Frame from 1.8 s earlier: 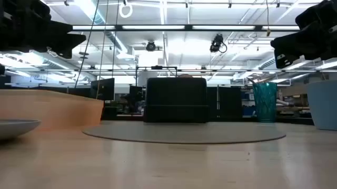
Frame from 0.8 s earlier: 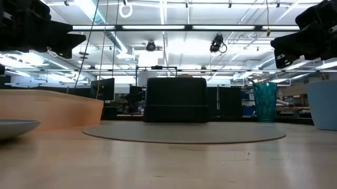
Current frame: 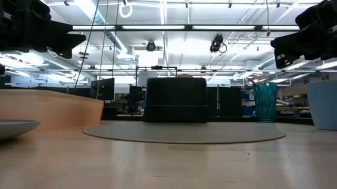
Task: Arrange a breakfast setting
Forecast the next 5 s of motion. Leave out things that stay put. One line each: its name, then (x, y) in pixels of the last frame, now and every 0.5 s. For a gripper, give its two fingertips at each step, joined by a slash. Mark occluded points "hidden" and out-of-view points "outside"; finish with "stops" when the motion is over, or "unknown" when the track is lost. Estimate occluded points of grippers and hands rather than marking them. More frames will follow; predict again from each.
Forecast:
robot's left gripper: (86, 39)/(74, 30) (86, 39)/(74, 30) (86, 38)/(74, 29) (82, 9)/outside (86, 2)/outside outside outside outside outside outside outside

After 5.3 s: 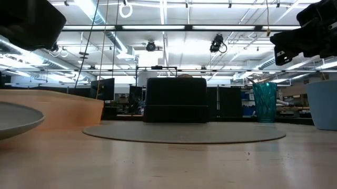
grey plate: (14, 120) (31, 94) (48, 68) (78, 66) (88, 84) (98, 101) (101, 133) stops
robot's left gripper: outside outside outside outside (37, 41)/(35, 40) (20, 93)/(17, 93) (33, 86)/outside (149, 4)/outside (151, 27)/(156, 25) (133, 48)/(141, 47) (109, 64)/(119, 66)
robot's right gripper: (272, 39)/(269, 41) (272, 38)/(269, 40) (272, 38)/(269, 40) (272, 38)/(269, 40) (271, 15)/(268, 19) outside (257, 6)/(254, 13) outside outside outside outside/(224, 2)

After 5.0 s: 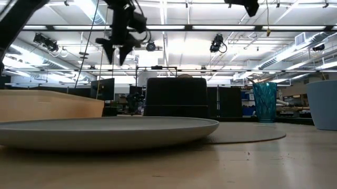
grey plate: (101, 133) (101, 133) (101, 133) (101, 133) (101, 133) (101, 133) (101, 133) (95, 135) (90, 136) stops
pale pink bowl: hidden hidden hidden hidden (88, 97) (125, 85) (162, 72) (171, 85) (180, 98) (184, 103) (183, 107)
robot's left gripper: (109, 64)/(119, 66) (90, 86)/(101, 88) (90, 109)/(100, 112) (89, 112)/(92, 113) (96, 94)/(97, 94) (121, 71)/(121, 71) (158, 73)/(157, 73) (173, 103)/(172, 104) (165, 107)/(164, 108) (169, 105)/(168, 105) (169, 105)/(163, 107)
robot's right gripper: outside/(224, 2) (211, 22)/(213, 28) (198, 28)/(200, 34) (194, 27)/(197, 33) (195, 27)/(197, 33) (199, 34)/(201, 39) (226, 43)/(227, 47) (229, 38)/(230, 43) stops

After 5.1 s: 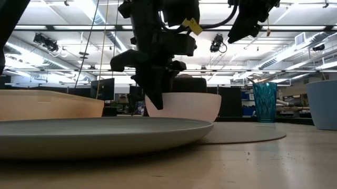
robot's left gripper: (168, 105)/(161, 107) (162, 107)/(157, 108) (154, 88)/(148, 89) (135, 48)/(134, 45) (66, 72)/(81, 71) (65, 101)/(83, 100) (69, 111)/(84, 111) (73, 113)/(78, 113) (80, 102)/(81, 102) (99, 59)/(100, 58) (142, 53)/(143, 52)
robot's right gripper: (229, 38)/(229, 43) (227, 37)/(227, 42) (221, 37)/(222, 42) (211, 17)/(214, 24) (209, 16)/(213, 24) (208, 16)/(212, 24) (209, 17)/(213, 24) (210, 18)/(214, 26) (210, 18)/(214, 26) (209, 17)/(213, 24) outside/(207, 6)

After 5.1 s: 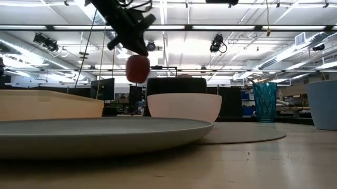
red apple: (138, 69) (144, 85) (145, 101) (140, 106) (141, 107) stops
robot's left gripper: (147, 56)/(148, 55) (156, 70)/(156, 70) (154, 86)/(155, 86) (153, 91)/(153, 90) (151, 92)/(153, 92) (150, 86)/(155, 84) (143, 53)/(147, 49) (132, 43)/(137, 38) (135, 38)/(138, 32) (131, 32)/(131, 25) (129, 30)/(131, 25)
robot's right gripper: outside/(206, 1) outside outside outside outside outside (224, 34)/(234, 36) (233, 60)/(244, 55) (233, 78)/(245, 70) (244, 80)/(254, 71) (249, 82)/(257, 76)

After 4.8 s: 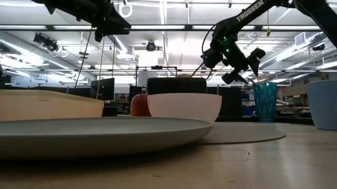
metal utensil: (261, 96) (261, 96) (261, 96) (261, 96) (260, 95) (260, 90) (263, 80) (265, 63) (253, 46) (234, 39) (245, 61)
robot's left gripper: (130, 32)/(131, 27) (129, 31)/(131, 26) (128, 32)/(130, 28) (128, 33)/(130, 29) (127, 35)/(129, 30) (126, 31)/(128, 27) (127, 29)/(128, 24) (128, 22)/(129, 16) (129, 18)/(129, 10) (131, 0)/outside outside
robot's right gripper: (249, 83)/(258, 76) (251, 82)/(258, 76) (253, 81)/(257, 78) (256, 78)/(258, 77) (255, 76)/(255, 76) (256, 72)/(256, 71) (261, 58)/(261, 58) (268, 43)/(268, 43) (260, 23)/(260, 23) (233, 17)/(233, 17) (237, 60)/(237, 61)

